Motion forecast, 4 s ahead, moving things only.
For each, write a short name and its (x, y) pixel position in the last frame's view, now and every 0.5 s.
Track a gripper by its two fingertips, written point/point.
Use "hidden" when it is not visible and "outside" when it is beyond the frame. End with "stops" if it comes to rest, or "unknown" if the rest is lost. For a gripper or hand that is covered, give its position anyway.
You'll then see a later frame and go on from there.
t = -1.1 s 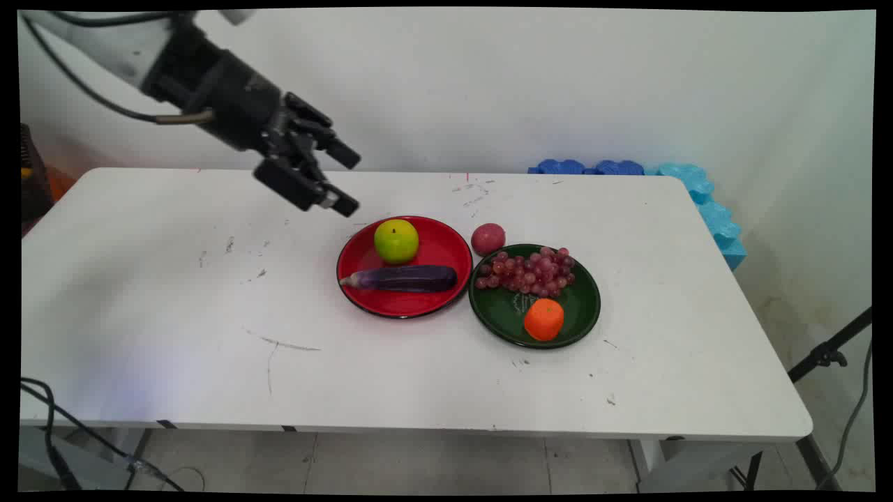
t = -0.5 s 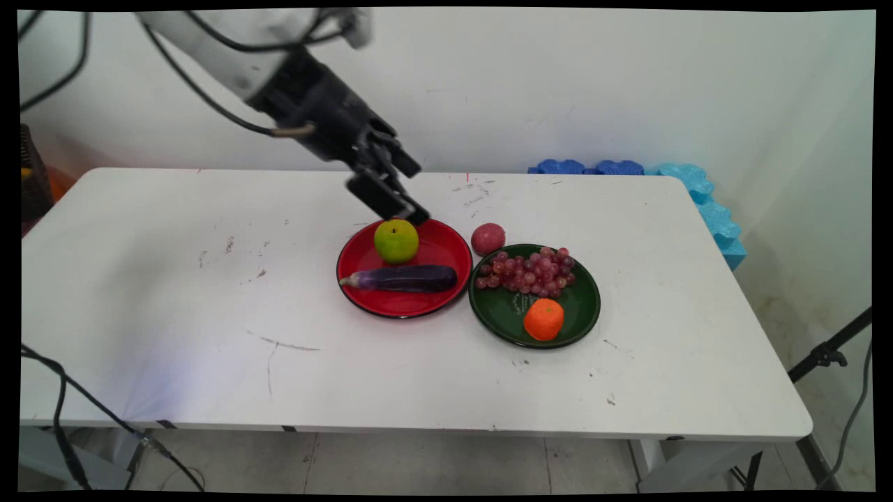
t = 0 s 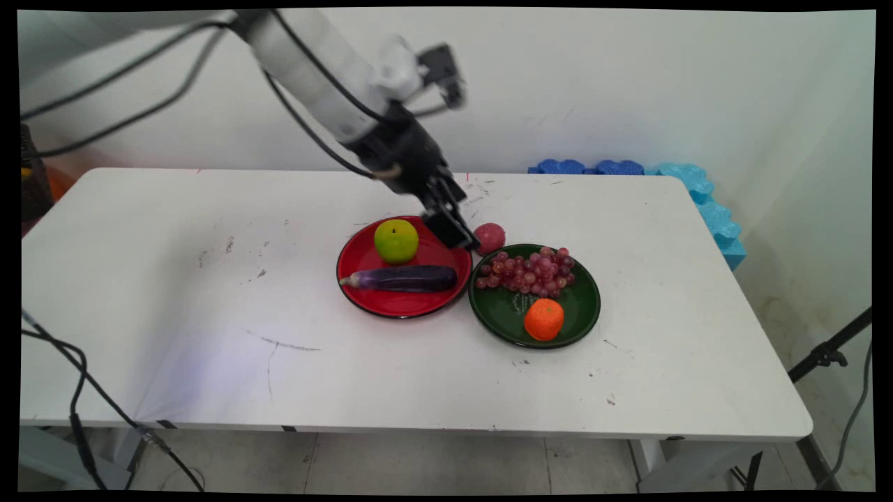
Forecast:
orange fruit: (544, 319) (544, 319) (544, 319) (544, 320) (545, 319) (543, 305) (523, 289) (476, 300) (448, 307)
black robot gripper: (472, 247)/(462, 199) (511, 287)/(500, 240) (538, 319)/(529, 273) (549, 332)/(541, 292) (555, 334)/(548, 303) (552, 320)/(546, 291) (530, 303)/(525, 273) (484, 313)/(480, 282) (456, 319)/(453, 287)

